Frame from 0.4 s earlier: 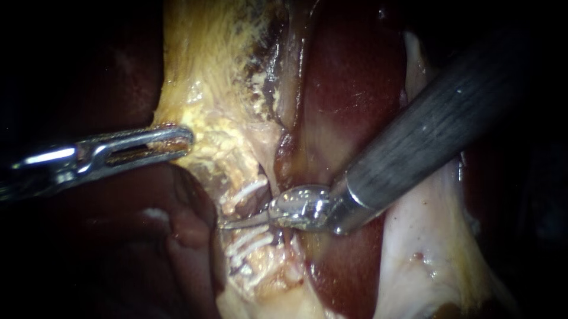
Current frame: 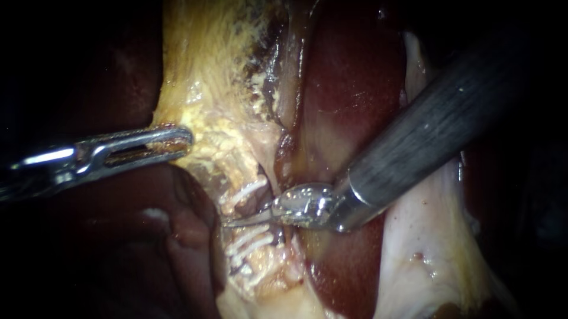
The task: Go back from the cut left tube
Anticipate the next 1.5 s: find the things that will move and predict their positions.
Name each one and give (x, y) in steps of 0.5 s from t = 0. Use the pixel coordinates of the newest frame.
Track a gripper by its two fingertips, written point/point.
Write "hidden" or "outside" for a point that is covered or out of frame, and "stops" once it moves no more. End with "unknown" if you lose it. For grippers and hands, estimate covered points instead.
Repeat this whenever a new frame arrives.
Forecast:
right gripper: (223, 222)/(222, 226) (232, 213)/(234, 244) (242, 220)/(255, 258) (316, 181)/(331, 227)

